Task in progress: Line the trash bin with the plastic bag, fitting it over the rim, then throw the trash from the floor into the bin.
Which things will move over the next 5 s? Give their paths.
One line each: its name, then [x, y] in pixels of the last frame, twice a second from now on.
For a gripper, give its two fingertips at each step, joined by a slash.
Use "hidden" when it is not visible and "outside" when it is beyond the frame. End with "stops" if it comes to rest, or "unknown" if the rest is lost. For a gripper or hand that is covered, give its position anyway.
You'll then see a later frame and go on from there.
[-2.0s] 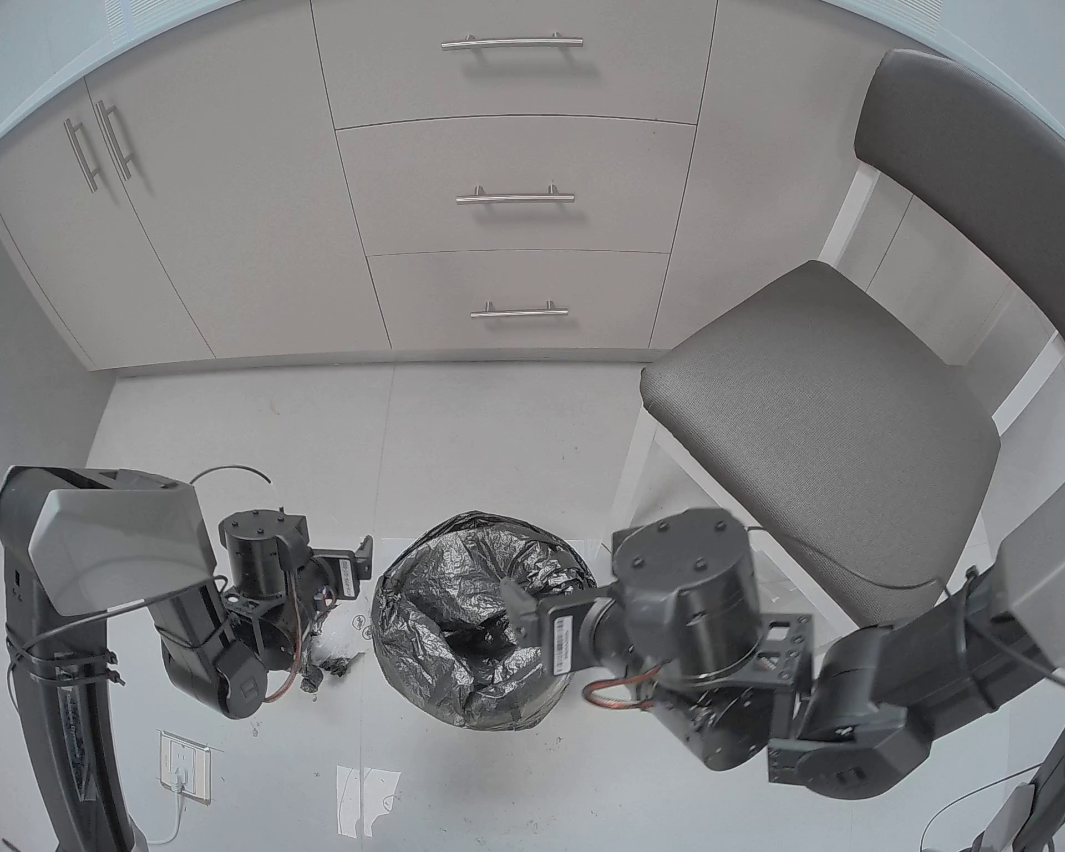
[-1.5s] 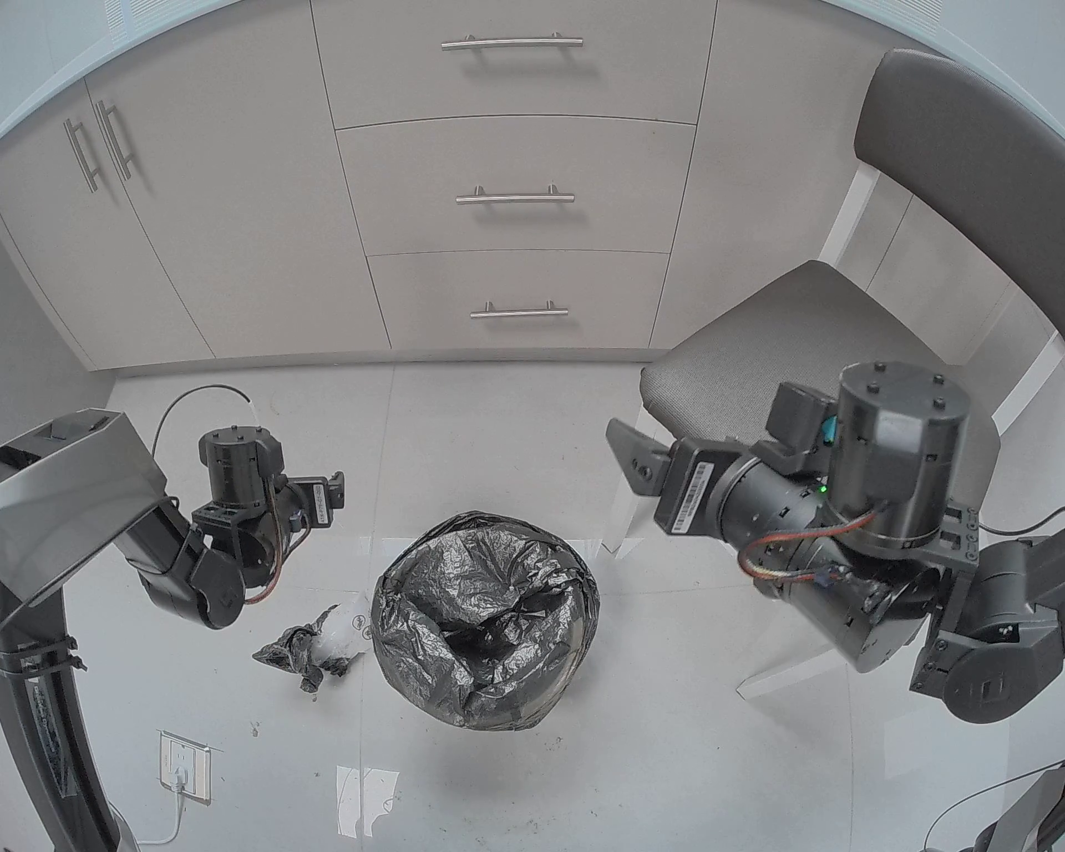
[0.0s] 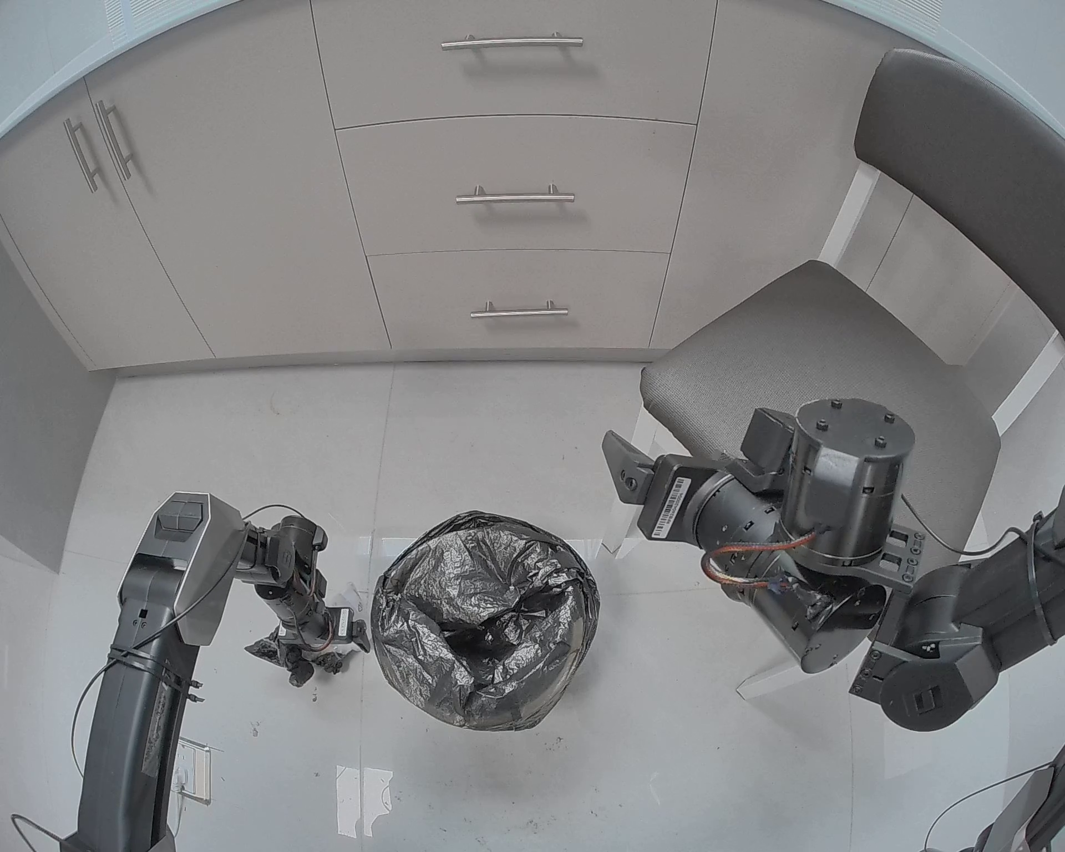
crumpled black plastic scrap: [299, 651] [291, 634] [290, 632] [290, 632] [293, 625] stops
robot's left gripper: [311, 646]/[366, 646] [306, 590]/[363, 590] [294, 599]/[350, 604] [301, 589]/[349, 606] [315, 576]/[360, 601] [335, 591]/[378, 622] [348, 589]/[394, 619] [319, 583]/[368, 611] [251, 551]/[307, 568] [233, 567]/[289, 568] [245, 588]/[301, 586]
robot's right gripper: [613, 426]/[716, 445] [607, 441]/[709, 456] [609, 441]/[711, 457] [607, 448]/[707, 463] [601, 463]/[700, 475] [605, 462]/[703, 474] [605, 463]/[702, 476] [605, 468]/[702, 480] [605, 469]/[701, 480] [610, 468]/[705, 480] [608, 476]/[702, 487]

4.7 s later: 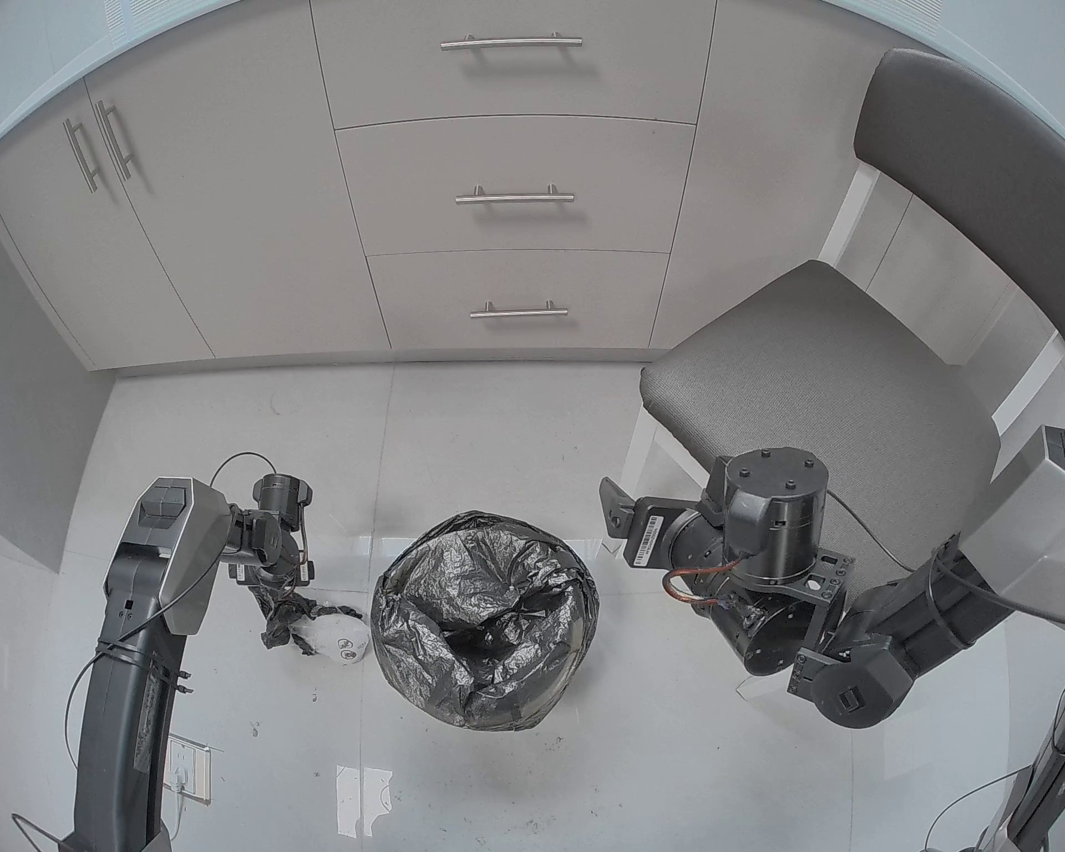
crumpled black plastic scrap: [295, 617] [295, 617] [301, 636] [296, 642] [293, 636] [285, 593] [309, 513] [360, 477] [419, 489] [459, 510] [471, 544]
white printed plastic wrapper: [335, 636] [335, 636] [338, 649] [328, 656] [325, 649] [320, 606] [345, 534] [398, 510] [458, 536] [498, 566] [506, 597]
robot's left gripper: [240, 574]/[296, 574] [252, 595]/[307, 593] [263, 615]/[318, 615] [290, 622]/[293, 622] [289, 620]/[291, 620] [275, 570]/[277, 570] [305, 478]/[309, 478] [370, 433]/[374, 435] [458, 446]/[462, 448] [477, 477]/[481, 478] [482, 518]/[486, 520]
robot's right gripper: [609, 474]/[703, 485] [608, 468]/[702, 481] [610, 470]/[704, 482] [610, 469]/[704, 481] [611, 468]/[705, 479] [619, 463]/[713, 473] [629, 446]/[724, 459] [639, 431]/[735, 445] [652, 416]/[748, 433] [661, 407]/[758, 424] [664, 403]/[761, 422]

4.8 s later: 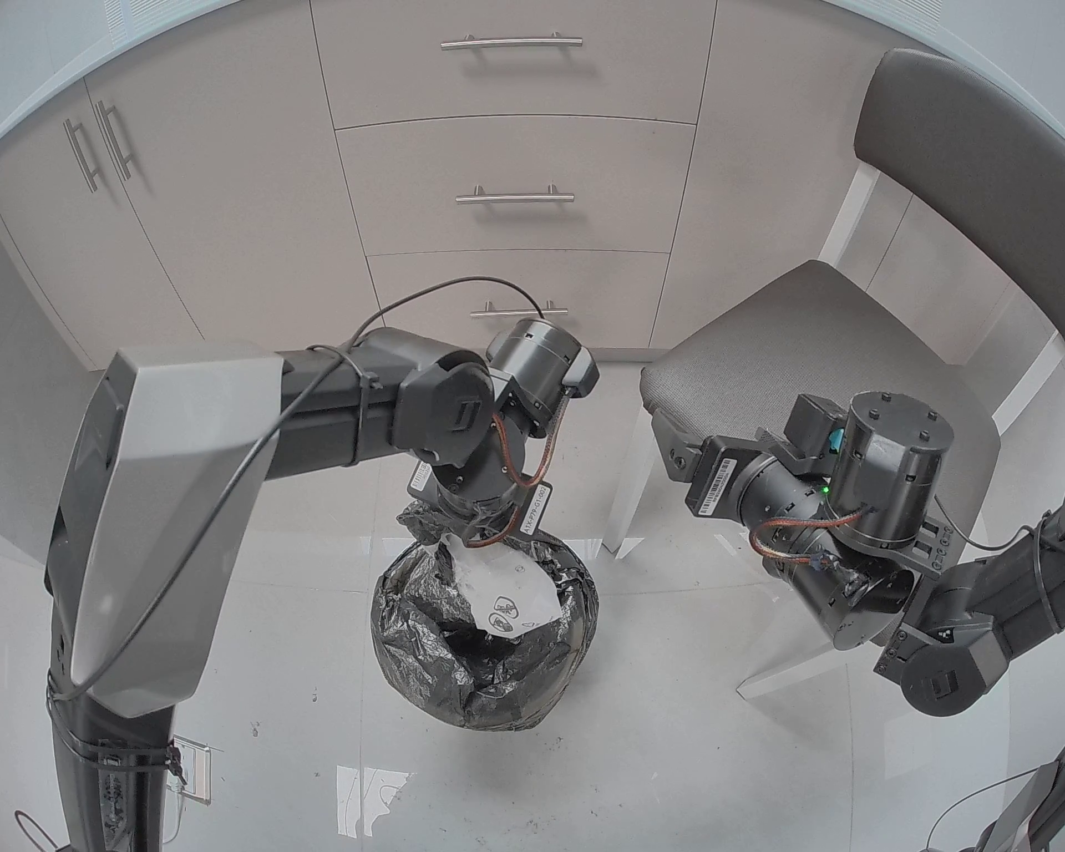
crumpled black plastic scrap: [466, 531] [478, 564] [475, 573] [473, 584] [473, 584] [473, 584] [473, 585] [473, 586] [471, 591] [459, 601] [453, 606]
white printed plastic wrapper: [504, 586] [508, 614] [505, 625] [511, 632] [511, 632] [511, 632] [510, 634] [508, 639] [503, 646] [486, 664] [476, 669]
robot's left gripper: [480, 504]/[484, 505] [481, 538]/[485, 540] [476, 553]/[480, 555] [431, 546]/[513, 577] [442, 541]/[523, 570] [452, 492]/[539, 527] [513, 513]/[517, 515] [516, 576]/[520, 577] [510, 611]/[514, 612] [491, 635]/[494, 636] [475, 638]/[478, 639]

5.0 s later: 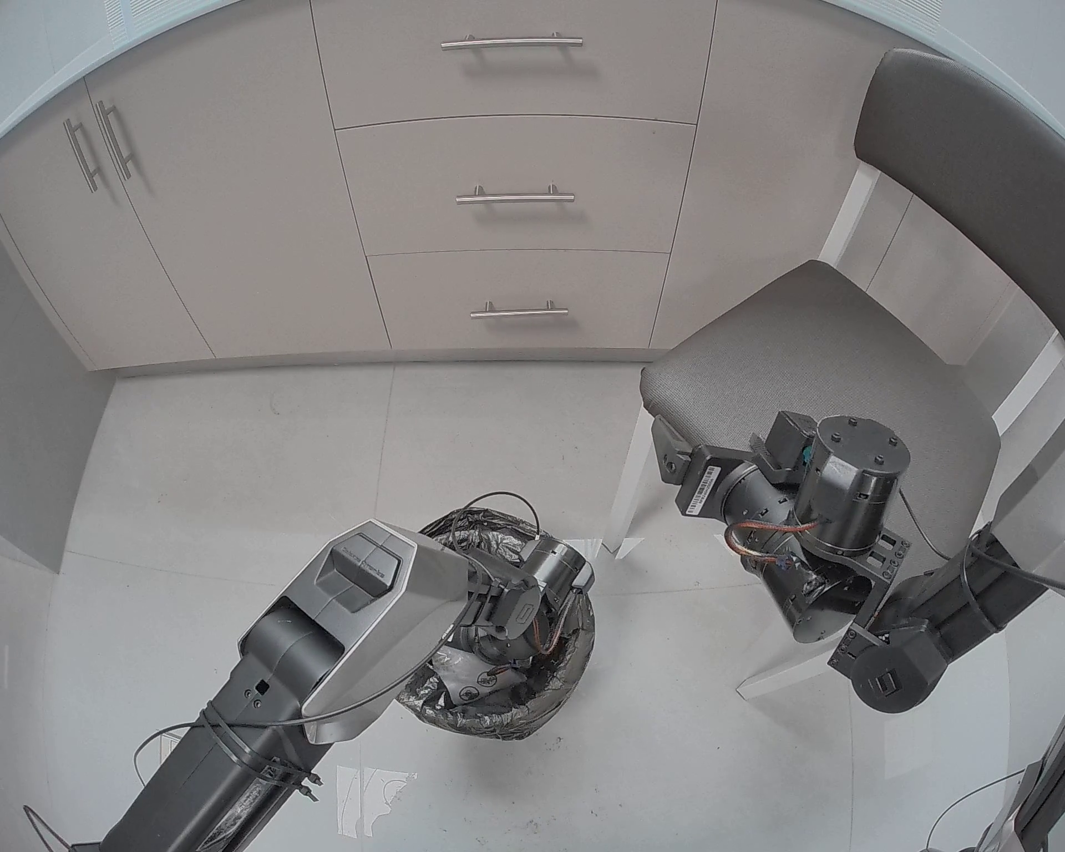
robot's left gripper: [475, 638]/[478, 639] [477, 649]/[480, 650] [474, 648]/[477, 650] [478, 597]/[481, 598] [459, 503]/[463, 504] [224, 429]/[228, 431] outside outside outside [27, 705]/[29, 707] [89, 741]/[92, 743]
robot's right gripper: [662, 412]/[753, 429] [663, 414]/[754, 430] [662, 417]/[752, 432] [661, 422]/[753, 435] [667, 422]/[758, 434] [726, 404]/[817, 413] [973, 312]/[1047, 329] outside outside outside outside

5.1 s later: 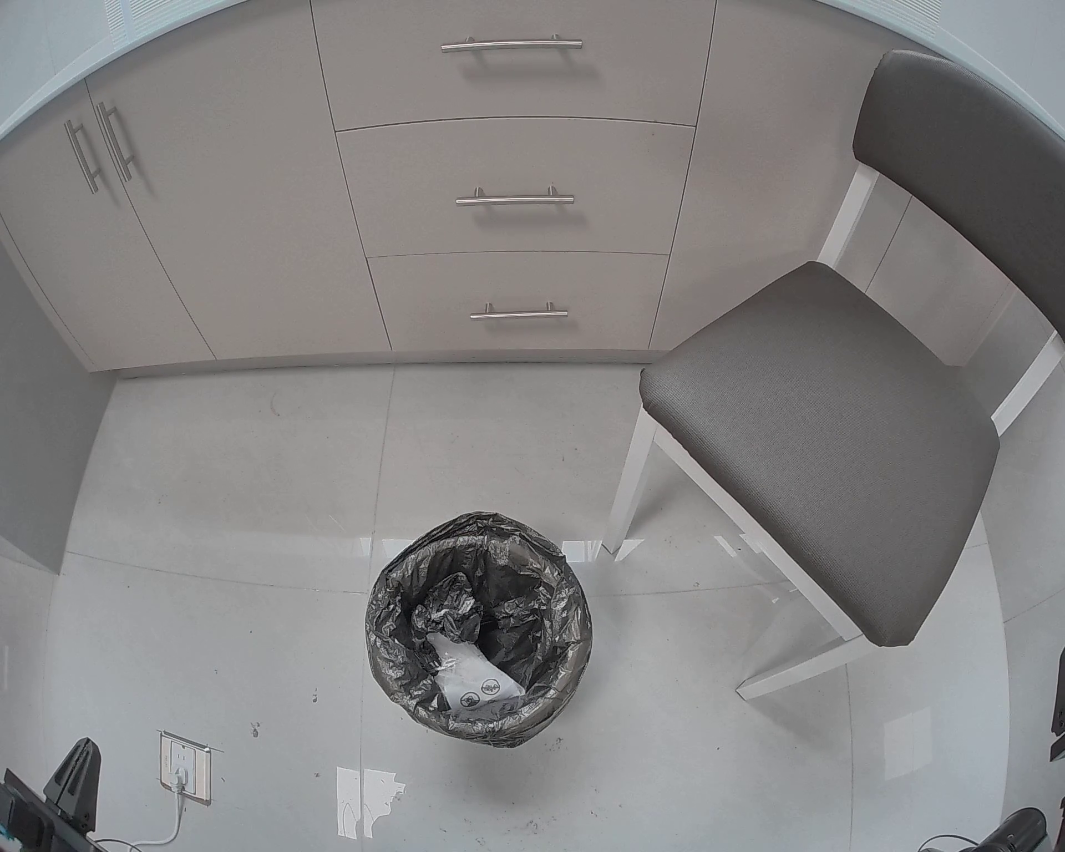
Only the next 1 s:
robot's right gripper: outside [1061, 667]/outside [999, 719]/[1056, 679]

